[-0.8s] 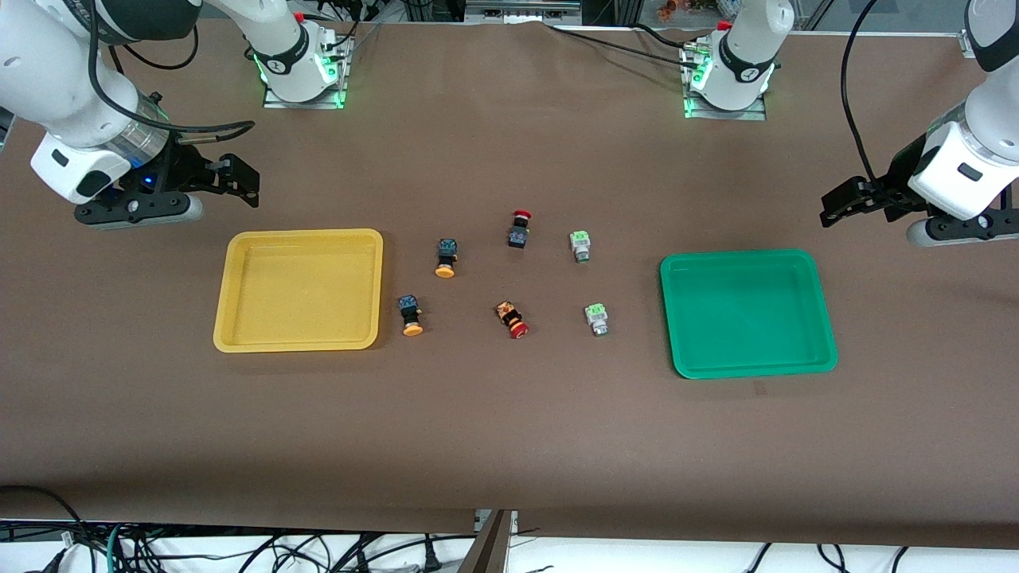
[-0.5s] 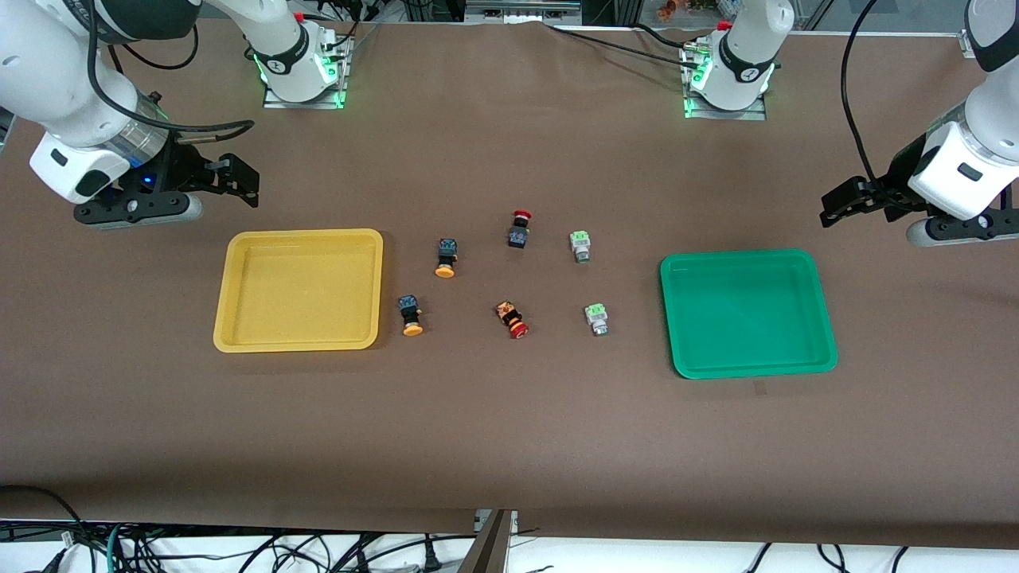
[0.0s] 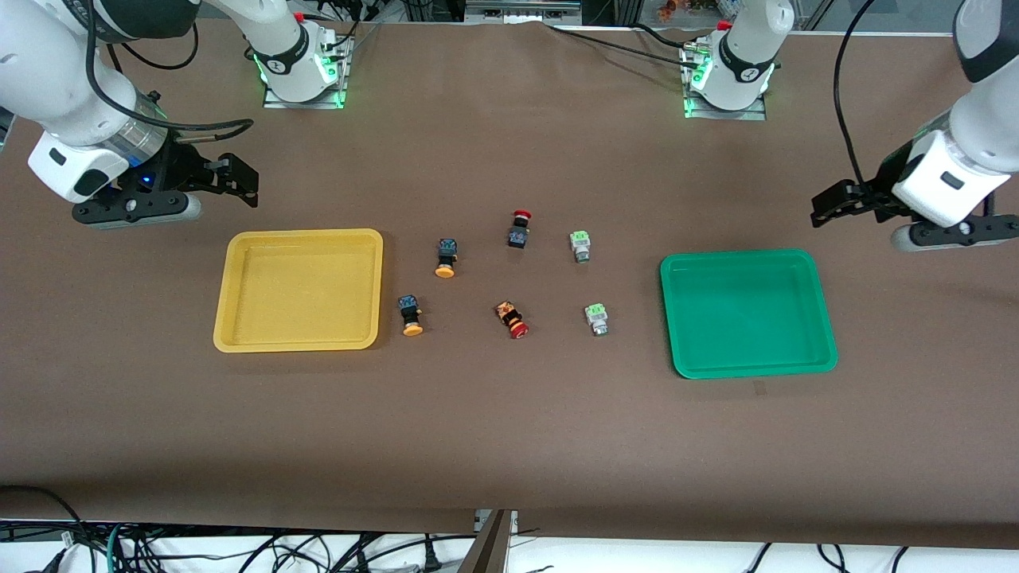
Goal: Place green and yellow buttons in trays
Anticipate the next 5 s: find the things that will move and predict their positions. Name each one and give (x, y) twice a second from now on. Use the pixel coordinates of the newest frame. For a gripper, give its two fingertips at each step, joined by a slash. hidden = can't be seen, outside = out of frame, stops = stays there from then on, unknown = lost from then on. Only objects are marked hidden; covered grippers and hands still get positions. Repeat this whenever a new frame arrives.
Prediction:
green button: (597, 318) (597, 318) (597, 318) hidden hidden hidden hidden hidden hidden (707, 302) (707, 302)
yellow button: (411, 315) (411, 315) (411, 315) (411, 315) (411, 315) (411, 315) (411, 315) (357, 310) (303, 305) (276, 302) (280, 301)
robot's left gripper: (810, 218)/(867, 213) (705, 236)/(757, 237) (606, 292)/(650, 290) (576, 303)/(617, 305) (580, 310)/(607, 311) (613, 310)/(632, 310) (706, 296)/(725, 299) (677, 292)/(716, 301) (584, 250)/(626, 255) (560, 233)/(597, 235) (570, 241)/(587, 241)
robot's right gripper: (194, 210)/(253, 203) (193, 210)/(252, 204) (199, 213)/(258, 206) (243, 232)/(298, 223) (323, 283)/(371, 273) (381, 313)/(423, 304) (399, 313)/(427, 307) (401, 310)/(420, 307) (312, 307)/(332, 302) (258, 297)/(278, 291) (262, 298)/(299, 288)

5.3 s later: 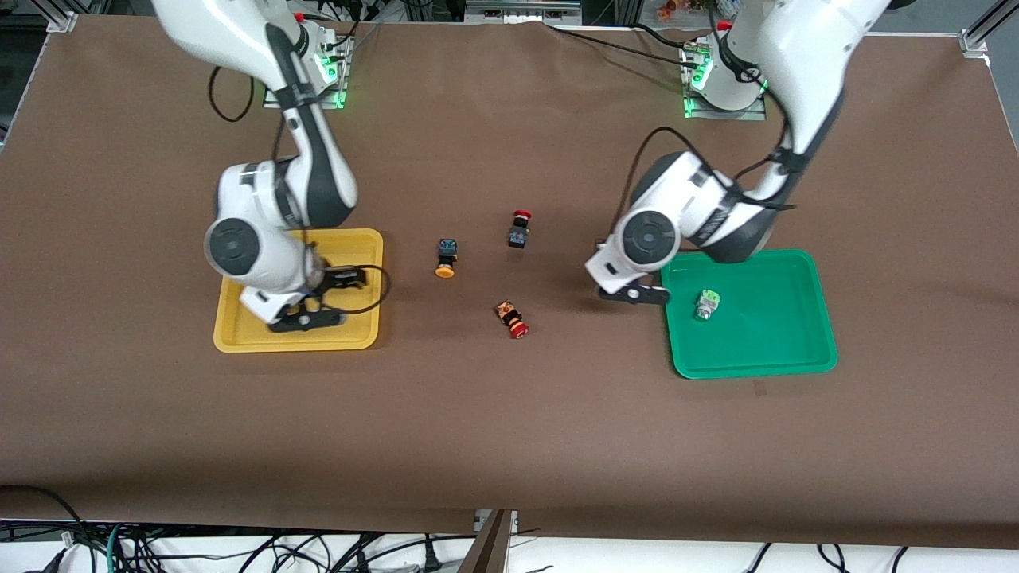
yellow button: (446, 258) (446, 258) (446, 258) hidden (328, 282) stops
robot's left gripper: (614, 248)/(633, 249) (744, 285)/(764, 291) (735, 295)/(760, 303) (743, 295)/(793, 311) (794, 248)/(858, 260) (838, 220)/(901, 221) (833, 212)/(895, 213) stops
robot's right gripper: (315, 290)/(354, 285) (417, 253)/(454, 256) (425, 249)/(460, 254) (436, 250)/(453, 253) (343, 272)/(362, 270) (315, 277)/(338, 276) (316, 282)/(359, 278) (270, 253)/(321, 246) (210, 216)/(267, 208) (180, 218)/(238, 211) (174, 219)/(233, 211)

